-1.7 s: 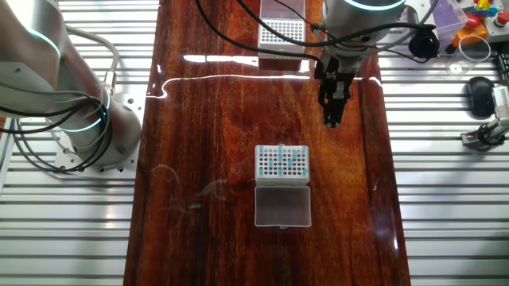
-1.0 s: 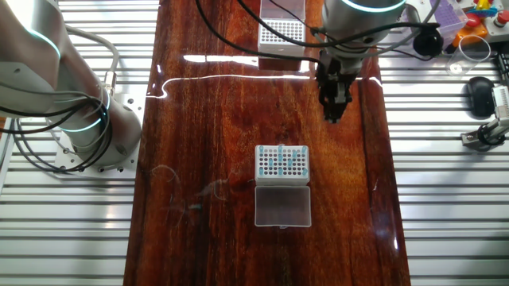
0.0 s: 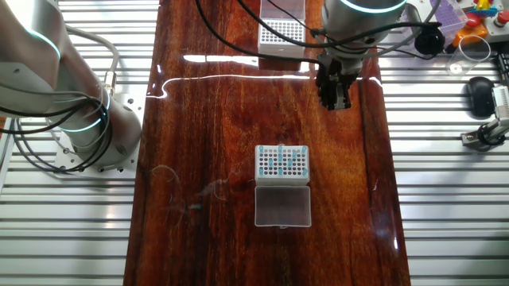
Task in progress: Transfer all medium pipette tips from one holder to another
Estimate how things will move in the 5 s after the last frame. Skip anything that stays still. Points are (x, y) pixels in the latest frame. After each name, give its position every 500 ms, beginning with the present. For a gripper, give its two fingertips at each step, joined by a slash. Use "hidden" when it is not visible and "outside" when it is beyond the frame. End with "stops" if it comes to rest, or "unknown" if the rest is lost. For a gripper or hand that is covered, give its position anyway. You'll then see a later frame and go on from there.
gripper: (324, 104)/(324, 104) (324, 104)/(324, 104) (323, 104)/(323, 104) (323, 125)/(323, 125) (322, 130)/(322, 130) (323, 130)/(323, 130) (318, 133)/(320, 137) (312, 129)/(320, 146) (308, 130)/(317, 148) (298, 137)/(305, 152) (298, 139)/(306, 154)

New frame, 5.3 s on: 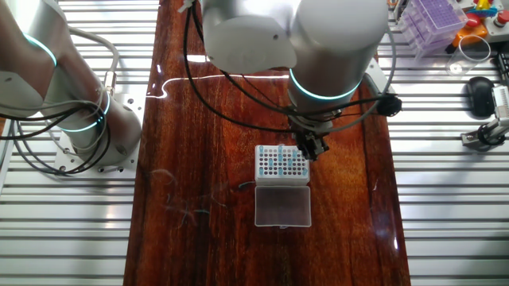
blue pipette tip: hidden hidden hidden hidden (302, 145) (304, 138) (307, 131) (310, 123) (306, 109) (301, 93) (297, 78)
gripper: (298, 140)/(306, 154) (300, 143)/(305, 154) (302, 146)/(304, 152) (304, 147)/(305, 149) (303, 138)/(304, 140) (311, 118)/(312, 120) (311, 118)/(312, 120) (311, 118)/(312, 120) (311, 118)/(312, 120) (304, 94)/(305, 96) (294, 57)/(295, 59)

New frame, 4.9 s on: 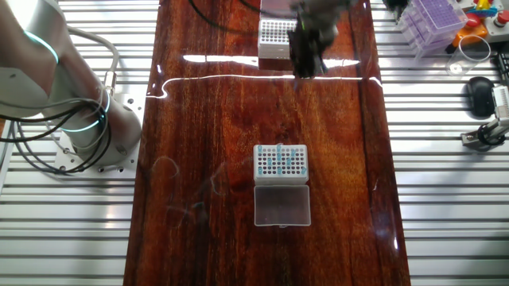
blue pipette tip: (297, 81) (293, 65) (288, 49) (284, 33) (283, 23) (282, 15) (278, 15) (274, 20) stops
gripper: (297, 72)/(298, 74) (286, 37)/(287, 39) (284, 28)/(284, 30) (284, 29)/(284, 31) (283, 21)/(284, 23) (282, 8)/(283, 10) (278, 9)/(279, 11) (274, 13)/(274, 15) stops

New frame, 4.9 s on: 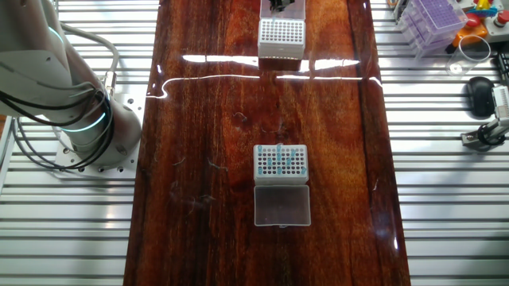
gripper: (274, 13)/(275, 15) (274, 13)/(275, 16) (273, 11)/(277, 21) (274, 33)/(277, 38) (276, 38)/(276, 38) (275, 38)/(275, 38) (276, 39)/(276, 39) (276, 70)/(276, 70) (270, 105)/(270, 105) (272, 108)/(272, 108) (288, 130)/(288, 131)

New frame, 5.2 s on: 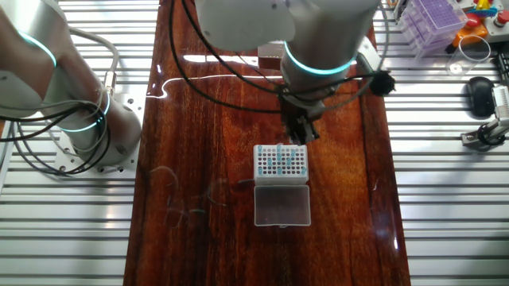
blue pipette tip: (293, 156) (293, 156) (293, 156) (293, 156) (293, 156) (293, 156) (293, 149) (292, 143) (291, 132) (287, 97) (284, 75)
gripper: (291, 134)/(294, 140) (295, 142)/(300, 150) (296, 147)/(301, 154) (293, 148)/(298, 155) (294, 150)/(297, 154) (295, 151)/(296, 152) (294, 144)/(296, 146) (293, 137)/(295, 139) (293, 125)/(294, 127) (290, 91)/(291, 93) (286, 67)/(286, 68)

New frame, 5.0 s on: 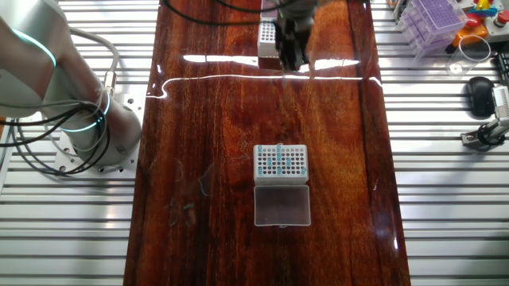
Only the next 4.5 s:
blue pipette tip: (284, 75) (278, 64) (278, 64) (280, 45) (278, 29) (273, 17) (272, 17) (273, 18) stops
gripper: (286, 67)/(286, 68) (279, 57)/(280, 58) (280, 57)/(281, 59) (280, 41)/(281, 42) (278, 21)/(278, 22) (274, 11)/(275, 13) stops

